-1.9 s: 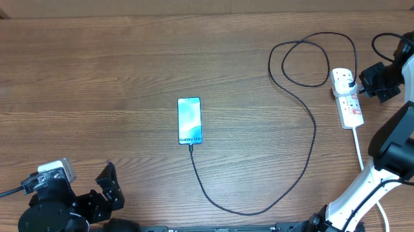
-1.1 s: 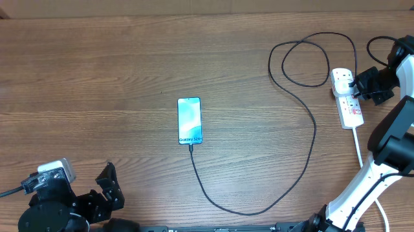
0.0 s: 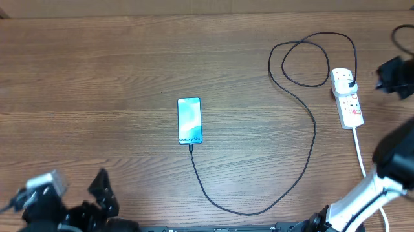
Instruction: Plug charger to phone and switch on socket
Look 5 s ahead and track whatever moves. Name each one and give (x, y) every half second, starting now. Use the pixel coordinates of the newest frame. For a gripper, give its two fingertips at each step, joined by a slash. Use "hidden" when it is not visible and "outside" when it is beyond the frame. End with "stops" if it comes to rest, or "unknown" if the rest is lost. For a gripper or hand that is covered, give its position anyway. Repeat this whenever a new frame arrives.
robot's left gripper: (61, 186)/(104, 171) (45, 218)/(88, 202) (40, 227)/(82, 204) outside/(81, 231) outside outside/(79, 218) (70, 153)/(99, 138) (94, 139)/(120, 128) (103, 141)/(131, 132) stops
robot's right gripper: (382, 85)/(382, 85) outside outside outside outside outside outside outside outside outside outside

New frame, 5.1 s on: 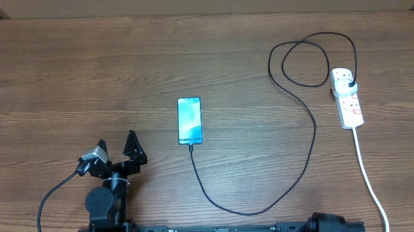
robot's right gripper: outside outside outside outside outside (383, 180)/outside (321, 126)/(354, 119) (317, 121)/(348, 122) (315, 122)/(344, 128) (318, 123)/(346, 133) (318, 123)/(346, 133)

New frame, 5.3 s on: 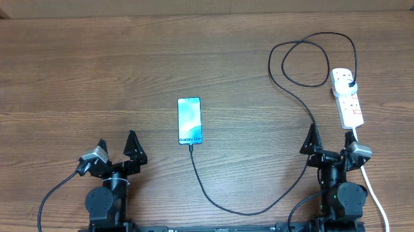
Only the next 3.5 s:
robot's left gripper: (104, 141)/(132, 132) (104, 141)/(132, 132) (104, 141)/(132, 132) (103, 141)/(133, 133) (107, 137)/(142, 136) stops

